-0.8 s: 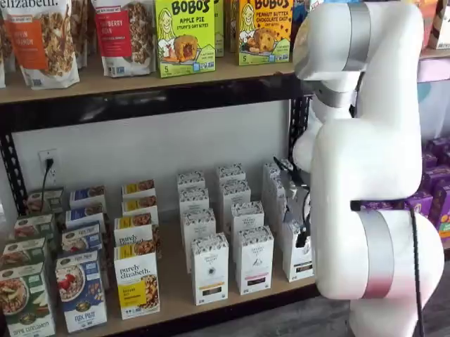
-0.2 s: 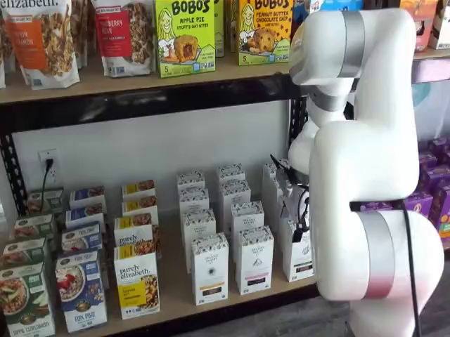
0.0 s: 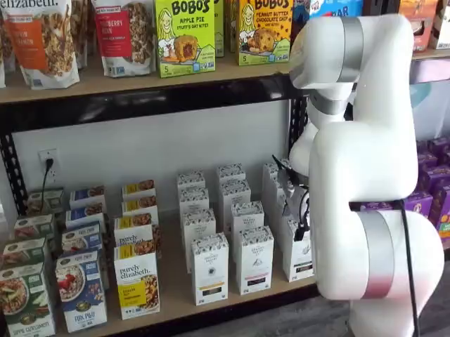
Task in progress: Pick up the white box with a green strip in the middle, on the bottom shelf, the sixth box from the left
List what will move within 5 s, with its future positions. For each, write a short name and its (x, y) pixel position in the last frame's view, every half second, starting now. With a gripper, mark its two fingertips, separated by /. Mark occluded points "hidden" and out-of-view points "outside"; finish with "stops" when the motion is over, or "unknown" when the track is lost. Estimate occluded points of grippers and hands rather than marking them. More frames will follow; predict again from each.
white box with green strip: (301, 250) (301, 250) (301, 250) (301, 250) (301, 250) (301, 250) (301, 250) (302, 253) (304, 259) (304, 262) (302, 258)
robot gripper: (298, 240)/(285, 215) (302, 237)/(290, 213) (304, 239)/(291, 215) (305, 241)/(293, 217) (306, 244)/(294, 219) (305, 246)/(294, 224) (304, 246)/(297, 231) (304, 247)/(298, 234) (306, 253)/(300, 240) (307, 255)/(300, 242) (306, 250)/(299, 236)

